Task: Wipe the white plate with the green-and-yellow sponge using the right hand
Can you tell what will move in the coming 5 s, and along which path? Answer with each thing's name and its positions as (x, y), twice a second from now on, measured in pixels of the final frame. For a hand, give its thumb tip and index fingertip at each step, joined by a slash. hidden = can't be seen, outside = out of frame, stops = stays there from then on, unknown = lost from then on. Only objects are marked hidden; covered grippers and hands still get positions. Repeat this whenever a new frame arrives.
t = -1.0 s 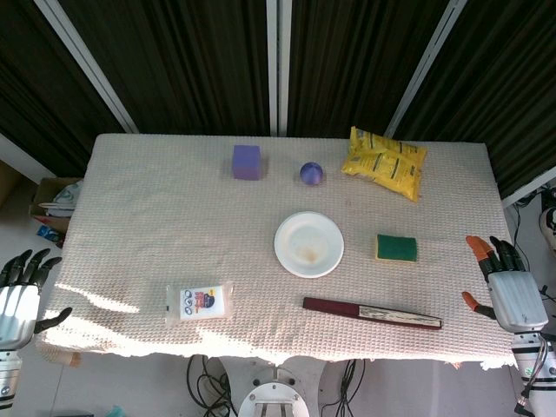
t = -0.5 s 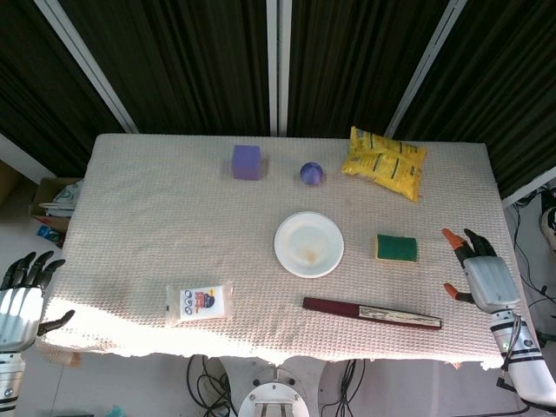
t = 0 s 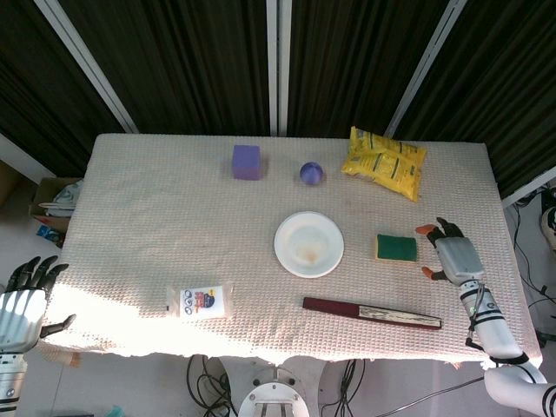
green-and-yellow sponge: (396, 248) (396, 248) (396, 248) (390, 246) (360, 243) (326, 251) (327, 247) (325, 250) (320, 252) (313, 250) (327, 245)
left robot hand: (75, 315)/(68, 265) (75, 314)/(69, 263) (74, 315)/(68, 265) (73, 317)/(68, 268) (72, 320)/(67, 270) (70, 322)/(63, 273) (68, 323)/(61, 274) stops
right robot hand: (423, 268)/(416, 229) (407, 265)/(399, 228) (405, 263)/(398, 230) (400, 258)/(391, 233) (375, 250)/(360, 228) (340, 254)/(322, 234) (338, 252)/(319, 233) (333, 255)/(314, 240) (327, 258)/(308, 245) (321, 255)/(301, 242) (334, 251)/(315, 236)

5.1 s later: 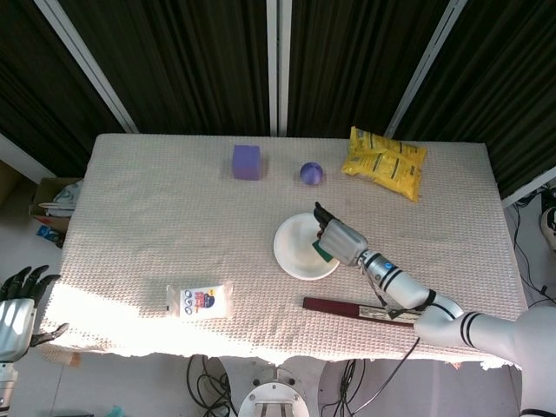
green-and-yellow sponge: (331, 244) (322, 244) (316, 243) (320, 239) (325, 237) (335, 237) (347, 230) (329, 240) (326, 241) stops
white plate: (308, 247) (308, 247) (308, 247) (315, 243) (326, 237) (328, 235) (328, 235) (323, 239) (317, 244) (315, 245) (310, 248)
right robot hand: (338, 250)/(319, 235) (329, 250)/(310, 238) (323, 250)/(303, 238) (326, 246)/(306, 233) (331, 244)/(311, 232) (342, 244)/(323, 230) (353, 237)/(333, 225) (334, 247)/(314, 235) (331, 248)/(311, 236) stops

